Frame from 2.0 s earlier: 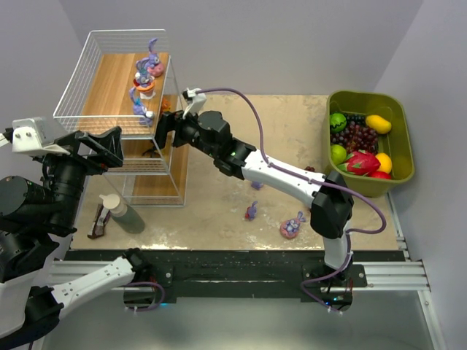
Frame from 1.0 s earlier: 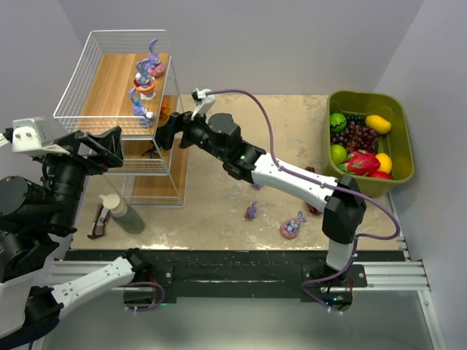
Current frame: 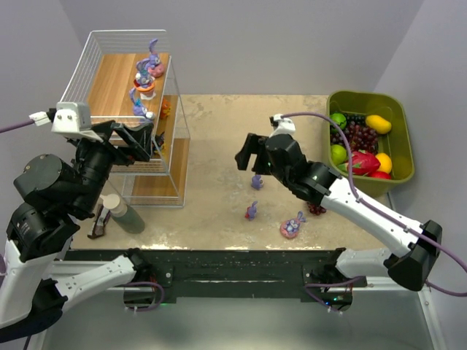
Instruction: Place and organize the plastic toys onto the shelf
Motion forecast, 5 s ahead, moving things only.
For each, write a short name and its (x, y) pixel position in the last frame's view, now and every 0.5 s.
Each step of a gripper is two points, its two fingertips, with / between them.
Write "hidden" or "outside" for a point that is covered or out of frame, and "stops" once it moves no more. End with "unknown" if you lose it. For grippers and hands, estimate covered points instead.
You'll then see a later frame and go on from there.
small purple bunny toy with red base: (251, 211) (251, 211) (251, 211) (248, 210) (227, 192) (196, 166) (183, 150) (183, 149) (183, 147) (183, 148) (180, 145)
robot's left gripper: (115, 121)/(150, 123) (138, 131)/(170, 135) (132, 140)/(163, 144) (129, 141)/(160, 144) (120, 141)/(152, 143) (98, 136)/(132, 133) (91, 139)/(126, 134) (89, 140)/(125, 135) (88, 141)/(123, 136) stops
robot's right gripper: (237, 156)/(260, 158) (252, 200)/(265, 201) (247, 206)/(256, 206) (251, 208)/(251, 208) (230, 186)/(231, 186) (194, 158)/(195, 158) (186, 148)/(186, 148) (184, 145)/(184, 145) (184, 143)/(185, 143) stops

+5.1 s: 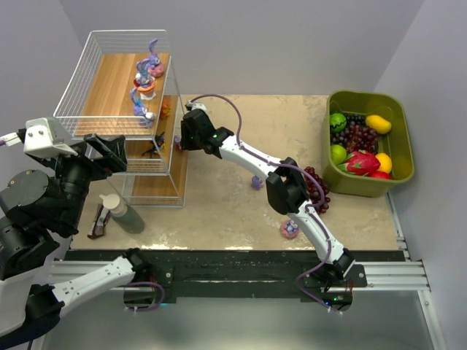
robot's left gripper: (85, 142)/(121, 136) (83, 142)/(119, 135) (83, 141)/(119, 134) (82, 141)/(118, 135) (81, 142)/(117, 136) (79, 143)/(115, 136) stops
robot's right gripper: (182, 144)/(188, 143) (177, 145)/(189, 144) (171, 147)/(183, 146) (170, 144)/(180, 144) (172, 144)/(180, 145) (173, 142)/(182, 143) (175, 140)/(181, 142) (179, 139)/(179, 139) (184, 143)/(185, 144) (184, 145)/(184, 145) (184, 149)/(184, 149)

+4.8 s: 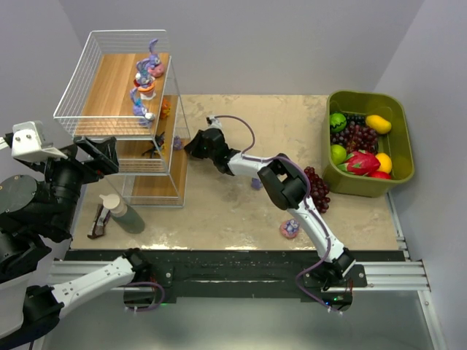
robot's left gripper: (76, 144)/(112, 137) (76, 144)/(112, 137) (76, 144)/(112, 137) (75, 144)/(111, 137) (74, 144)/(110, 137) (74, 144)/(110, 137) (74, 144)/(110, 137) (74, 144)/(110, 137) (76, 139)/(113, 133) (97, 132)/(132, 129) (104, 129)/(139, 128)
robot's right gripper: (185, 148)/(185, 148) (181, 151)/(181, 151) (180, 149)/(180, 149) (180, 147)/(180, 147) (181, 145)/(181, 145) (178, 143)/(179, 143) (177, 141)/(180, 142) (182, 138)/(189, 139) (211, 115)/(223, 119) (248, 150)/(264, 151) (255, 169)/(266, 169)

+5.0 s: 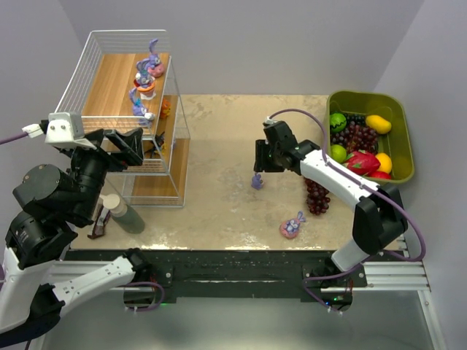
small purple bunny toy with cake: (257, 181) (257, 181) (257, 181) (253, 177) (223, 170) (185, 163) (174, 161) (173, 160) (172, 163) stops
robot's left gripper: (104, 129)/(139, 128) (99, 128)/(135, 126) (92, 126)/(128, 123) (87, 126)/(123, 122) (80, 126)/(116, 122) (78, 128)/(114, 124) (75, 130)/(112, 127) (73, 132)/(109, 127) (69, 134)/(105, 129) stops
robot's right gripper: (255, 169)/(266, 169) (254, 174)/(263, 174) (256, 177)/(261, 177) (257, 176)/(257, 176) (228, 152)/(228, 152) (186, 156)/(186, 156) (172, 153)/(172, 153) (170, 154)/(171, 154) (167, 156)/(167, 156) stops

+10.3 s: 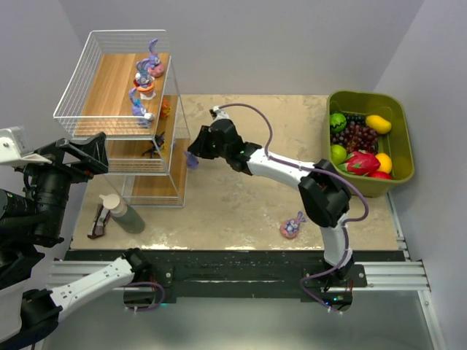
small purple bunny toy with cake: (192, 160) (201, 167) (210, 173) (212, 174) (211, 180) (210, 181) (209, 182) (208, 182) stops
robot's left gripper: (65, 139)/(101, 132) (67, 138)/(103, 133) (71, 136)/(108, 131) stops
robot's right gripper: (190, 150)/(193, 150) (209, 163)/(213, 163) (207, 161)/(220, 164) (203, 152)/(216, 149) (209, 172)/(217, 164) (207, 169)/(216, 161) (203, 168)/(209, 164) (202, 168)/(203, 167) (199, 176)/(199, 176) (194, 162)/(204, 158) (208, 169)/(219, 176)

